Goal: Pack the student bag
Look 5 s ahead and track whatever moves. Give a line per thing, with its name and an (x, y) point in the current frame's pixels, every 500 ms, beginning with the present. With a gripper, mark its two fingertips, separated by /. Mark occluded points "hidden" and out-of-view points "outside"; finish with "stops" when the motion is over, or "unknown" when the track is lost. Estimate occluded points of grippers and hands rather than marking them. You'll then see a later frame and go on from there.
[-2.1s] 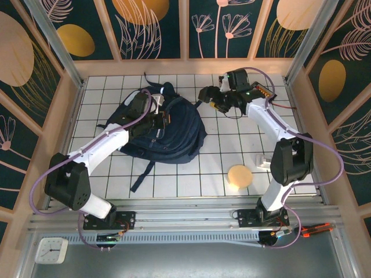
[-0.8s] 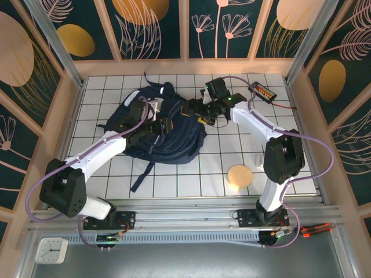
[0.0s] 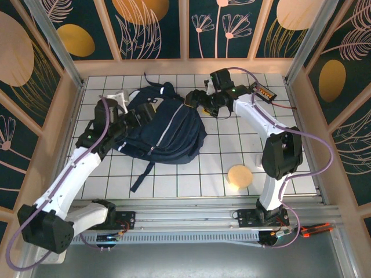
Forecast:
robot's left gripper: (135, 113)/(152, 108) (136, 146)/(143, 132) (138, 142)/(145, 131) (139, 139)/(147, 128) (139, 138)/(148, 129) (141, 137)/(148, 131) (144, 134)/(145, 133) (145, 133)/(145, 133) (145, 128)/(145, 128) (149, 125)/(149, 125) (154, 124)/(154, 123)
robot's right gripper: (187, 104)/(201, 111) (182, 105)/(197, 111) (177, 113)/(190, 117) (177, 114)/(189, 118) (176, 116)/(188, 120) (176, 116)/(188, 120) (176, 116)/(188, 121) (176, 117)/(189, 121) (187, 106)/(199, 109) (166, 133)/(177, 132) (165, 147)/(175, 146)

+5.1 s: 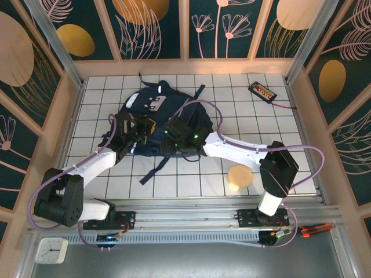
robot's right gripper: (165, 147)/(174, 146) (166, 142)/(175, 141) (162, 139)/(169, 139) (166, 137)/(170, 137) (169, 135)/(170, 135) (170, 136)/(170, 136) (176, 139)/(176, 139) (182, 141)/(182, 141) (184, 140)/(184, 140) (186, 139)/(187, 139) (189, 137)/(190, 137)

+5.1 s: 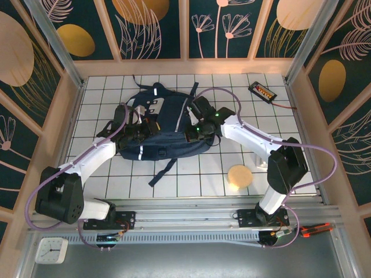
navy blue backpack: (162, 123) (165, 123) (167, 122) (169, 122) (170, 121) (170, 120) (170, 120) (170, 120) stops
robot's left gripper: (157, 128)/(157, 128) (143, 133)/(149, 125) (144, 155)/(148, 145) (139, 141)/(143, 132) (134, 125)/(139, 116) (147, 141)/(149, 131) (152, 138)/(153, 131) (154, 134)/(154, 134) stops
robot's right gripper: (189, 137)/(189, 137) (194, 136)/(194, 136) (190, 136)/(191, 136) (183, 141)/(183, 141) (178, 143)/(178, 143) (166, 139)/(166, 139) (160, 140)/(160, 140) (164, 144)/(164, 144) (175, 142)/(175, 142) (178, 143)/(178, 143) (184, 143)/(184, 143)

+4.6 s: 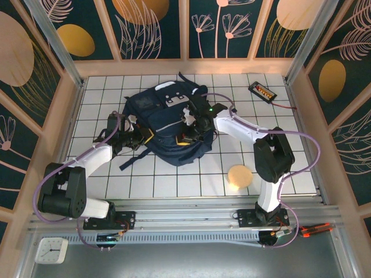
navy blue backpack: (170, 122) (171, 123) (172, 123) (173, 123) (179, 119) (184, 116) stops
robot's left gripper: (151, 135)/(151, 134) (153, 136)/(153, 135) (152, 136)/(152, 136) (152, 135)/(152, 134) (149, 112)/(154, 107) (144, 135)/(148, 126) (152, 126)/(154, 116) (157, 124)/(159, 115) (164, 129)/(166, 122) (165, 124)/(165, 124) (163, 126)/(163, 126)
robot's right gripper: (179, 143)/(179, 143) (185, 143)/(185, 143) (191, 140)/(192, 140) (195, 140)/(195, 140) (180, 143)/(181, 143) (175, 134)/(175, 134) (174, 127)/(174, 127) (172, 122)/(172, 122) (171, 122)/(171, 122) (171, 123)/(171, 123) (175, 131)/(175, 131)

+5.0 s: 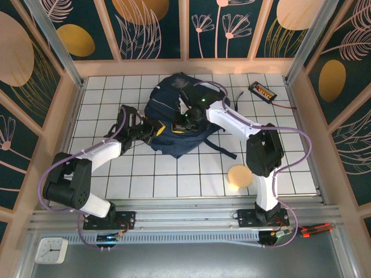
robot's left gripper: (163, 126)/(163, 126) (155, 127)/(155, 126) (152, 126)/(152, 126) (147, 125)/(147, 125) (147, 126)/(147, 126) (147, 126)/(147, 126) (146, 127)/(146, 127) (144, 129)/(144, 128) stops
robot's right gripper: (175, 131)/(175, 131) (188, 136)/(188, 136) (197, 132)/(197, 132) (210, 124)/(211, 124) (183, 131)/(193, 130) (182, 136)/(187, 135) (192, 133)/(192, 133) (193, 129)/(200, 127) (177, 136)/(184, 134) (182, 132)/(182, 132) (201, 119)/(201, 119)

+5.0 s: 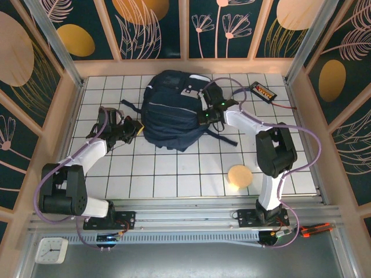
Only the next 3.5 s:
navy blue backpack: (180, 109) (176, 113) (173, 116) (170, 116) (169, 116) stops
robot's left gripper: (142, 127)/(142, 126) (153, 129)/(156, 119) (156, 131)/(156, 131) (150, 130)/(150, 130) (144, 131)/(146, 125) (107, 132)/(123, 124) (95, 133)/(115, 126) (99, 129)/(119, 126)
robot's right gripper: (201, 119)/(201, 119) (181, 124)/(181, 124) (168, 133)/(169, 132) (176, 132)/(176, 132) (199, 125)/(209, 123) (235, 128)/(254, 128) (250, 130)/(269, 132) (249, 125)/(269, 127)

